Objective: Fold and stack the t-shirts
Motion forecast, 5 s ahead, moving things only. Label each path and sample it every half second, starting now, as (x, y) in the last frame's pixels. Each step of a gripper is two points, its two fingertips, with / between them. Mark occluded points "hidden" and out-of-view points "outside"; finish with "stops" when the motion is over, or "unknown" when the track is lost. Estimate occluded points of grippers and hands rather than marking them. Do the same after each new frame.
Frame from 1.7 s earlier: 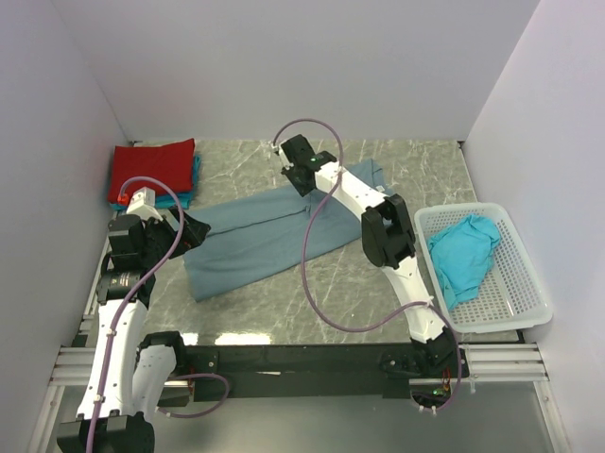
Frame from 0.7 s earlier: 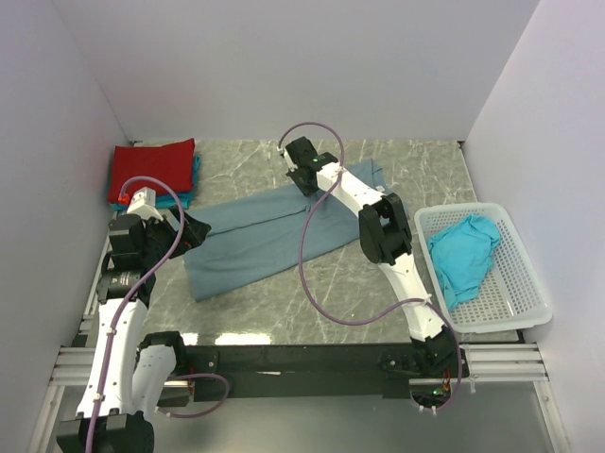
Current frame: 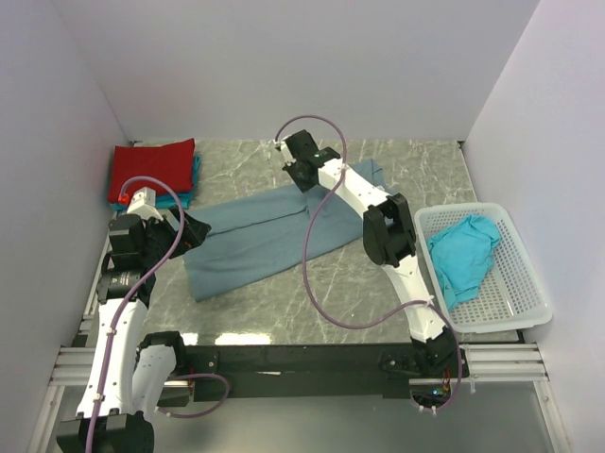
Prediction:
grey-blue t-shirt: (288, 228) (288, 228) (288, 228) (288, 228) (289, 229) (289, 229) (290, 229) (295, 256) (298, 269) (298, 269) (292, 265)
robot's left gripper: (185, 236)/(208, 226) (185, 236)/(208, 226) (185, 236)/(208, 226) (168, 229)/(194, 219) (166, 231)/(193, 220) (169, 231)/(195, 221) (172, 231)/(197, 221) (202, 217)/(220, 210) (280, 199)/(298, 196) (300, 205)/(311, 205) (300, 205)/(300, 205)
robot's right gripper: (305, 187)/(305, 187) (293, 195)/(293, 195) (285, 204)/(291, 197) (274, 306)/(265, 287) (254, 280)/(250, 265) (253, 281)/(250, 269) (252, 279)/(252, 279) (300, 321)/(300, 321) (351, 260)/(354, 246) (359, 249)/(365, 238) (360, 248)/(365, 236)

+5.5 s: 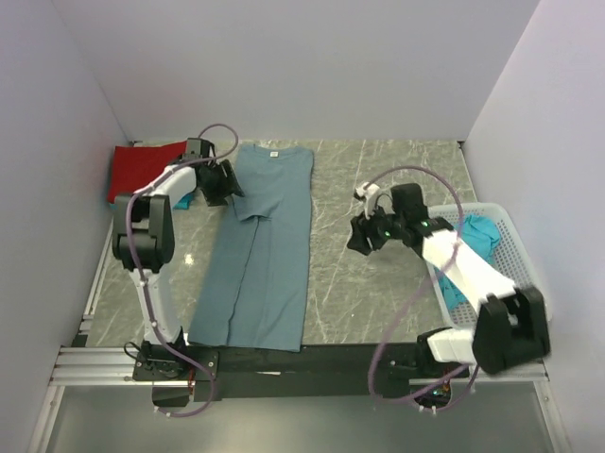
grey-blue t-shirt: (260, 252) (260, 252) (271, 251) (316, 245) stops
robot's left gripper: (228, 203)/(244, 195) (186, 190)/(214, 185) (184, 217)/(213, 213) (199, 216)/(226, 216) (228, 211)/(246, 204) (247, 203)/(257, 194) (252, 200)/(258, 191) (252, 196)/(254, 194) (253, 193)/(253, 193) (263, 178)/(263, 178) (288, 182)/(294, 178)
robot's right gripper: (347, 245)/(357, 235) (304, 250)/(316, 248) (305, 247)/(305, 247) (356, 227)/(357, 227) (357, 221)/(364, 217) (355, 216)/(370, 203) (352, 222)/(365, 208) stops

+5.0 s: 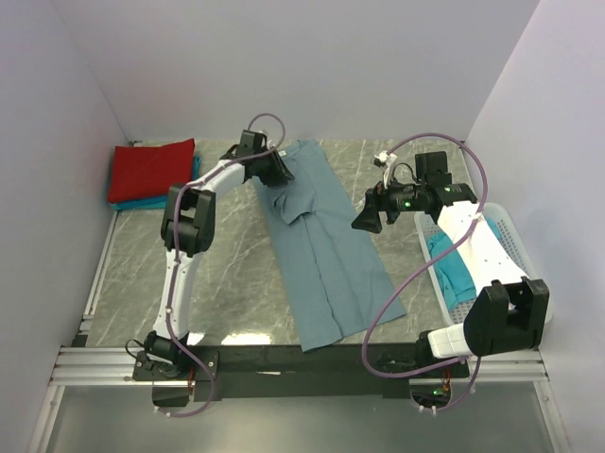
robot's left gripper: (288, 182)/(294, 178) (253, 145)/(279, 141) (285, 227)/(303, 241) (316, 325)/(319, 353) (313, 331)/(318, 353) (328, 331)/(331, 341) (324, 335)/(327, 340) (307, 333)/(317, 349) (318, 342)/(325, 358) (325, 346)/(325, 347) (318, 343)/(318, 343)
robot's right gripper: (352, 224)/(365, 209) (354, 224)/(367, 207) (360, 264)/(363, 233) (381, 309)/(375, 280) (385, 319)/(378, 291) (389, 318)/(382, 293) (398, 321)/(389, 299) (396, 316)/(386, 294) (393, 313)/(386, 292) (393, 314)/(386, 293) (404, 314)/(397, 299)

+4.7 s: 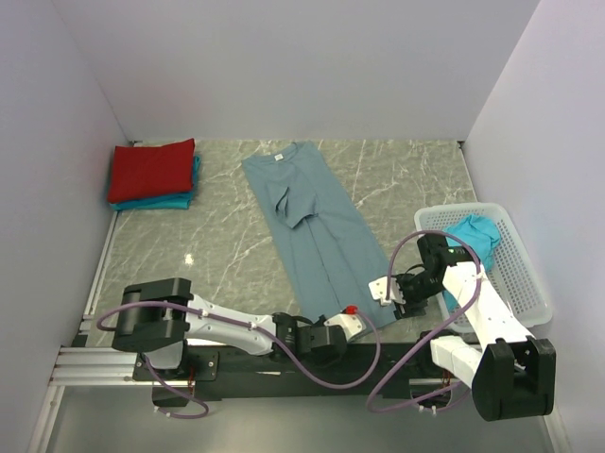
grey-blue t-shirt: (320, 244) (319, 244) (318, 243) (317, 242) (315, 236) (312, 225) (309, 214) (308, 211) stops
robot's left gripper: (322, 346)/(322, 346) (321, 337)/(321, 337) (323, 337)/(323, 337) (320, 336)/(320, 336) (319, 327)/(319, 327) (301, 275)/(301, 275) (281, 227)/(281, 227) (275, 222)/(275, 222) (270, 214)/(270, 214) (236, 187)/(263, 190) (235, 202)/(261, 206)
robot's right gripper: (396, 315)/(389, 296) (404, 316)/(398, 305) (400, 324)/(390, 312) (395, 319)/(390, 311) (389, 311)/(389, 311) (363, 253)/(363, 253) (337, 205)/(337, 205) (330, 196)/(330, 196) (326, 186)/(327, 186) (325, 181)/(336, 165) (332, 188)/(342, 181)

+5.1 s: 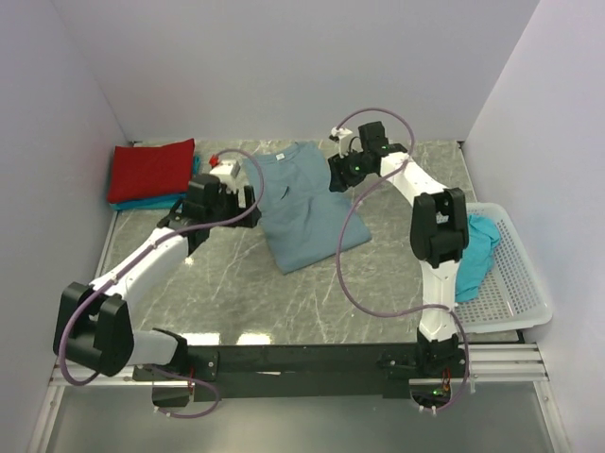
robot's left gripper: (234, 211)/(260, 213) (246, 222)/(263, 217) (258, 219)/(267, 216) (263, 216)/(268, 215) (264, 213)/(269, 211) (266, 214)/(269, 213) (270, 209)/(270, 209) (271, 204)/(272, 204) (275, 201)/(275, 201) (276, 199)/(276, 199) (249, 195)/(268, 192)
robot's right gripper: (330, 189)/(340, 183) (325, 179)/(335, 175) (327, 182)/(336, 179) (328, 185)/(336, 183) (328, 189)/(335, 188) (329, 190)/(333, 190) (334, 190)/(334, 190) (339, 179)/(339, 179) (343, 183)/(343, 183) (346, 176)/(346, 176) (344, 170)/(355, 168)

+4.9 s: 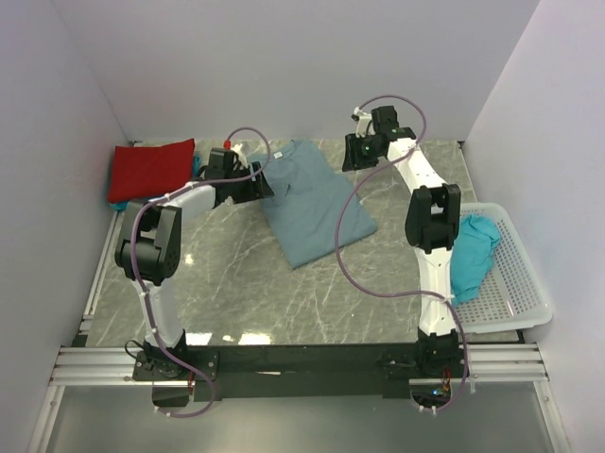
grey-blue t-shirt: (310, 205) (310, 205) (309, 205) (308, 205) (306, 206) (301, 213) (300, 220) (314, 242) (320, 240) (319, 223) (317, 213)
robot's left gripper: (256, 198)/(273, 194) (234, 163)/(260, 168) (298, 254)/(305, 280) (294, 256)/(297, 267) (289, 265)/(289, 265) (286, 276)/(286, 276) (287, 282)/(287, 282) (289, 314)/(289, 314) (285, 267)/(285, 267) (273, 207)/(273, 207) (270, 193)/(270, 193)
robot's right gripper: (342, 170)/(352, 169) (352, 206)/(359, 194) (367, 245)/(365, 225) (374, 250)/(373, 230) (373, 256)/(365, 237) (363, 256)/(354, 242) (358, 250)/(358, 250) (372, 289)/(372, 289) (362, 250)/(362, 250) (345, 187)/(345, 187) (343, 176)/(343, 176)

